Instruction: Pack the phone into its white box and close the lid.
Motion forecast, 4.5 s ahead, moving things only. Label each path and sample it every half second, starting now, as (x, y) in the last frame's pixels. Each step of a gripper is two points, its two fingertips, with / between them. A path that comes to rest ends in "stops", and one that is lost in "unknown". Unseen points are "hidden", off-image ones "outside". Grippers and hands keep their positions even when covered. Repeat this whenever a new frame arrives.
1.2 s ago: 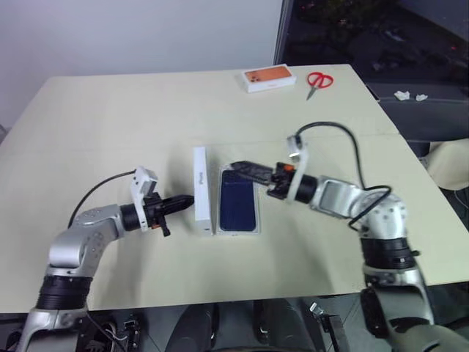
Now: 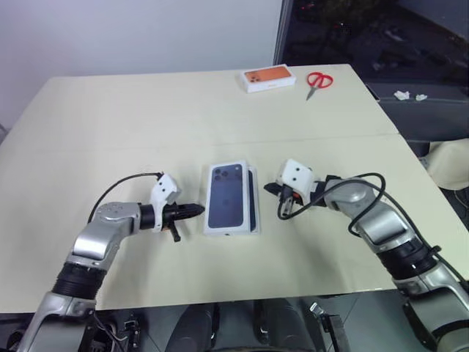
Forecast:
white box lid with blue phone picture: (227, 198) (235, 197) (237, 198) (240, 197) (243, 196) (245, 195) (246, 196) (242, 198) stops
left gripper: (204, 208)/(204, 210) (217, 195)/(217, 198) (210, 199)/(210, 202) (219, 203)/(219, 206) (221, 199)/(221, 202) (219, 192)/(219, 194) (217, 193)/(217, 195) (215, 180)/(215, 182) (227, 188)/(227, 191) (243, 197)/(243, 199)
right gripper: (264, 186)/(265, 188) (260, 192)/(260, 194) (263, 189)/(264, 191) (261, 184)/(261, 187) (262, 183)/(263, 186) (265, 158)/(266, 161) (257, 181)/(258, 184) (242, 194)/(243, 197) (246, 199)/(247, 201) (253, 193)/(254, 195)

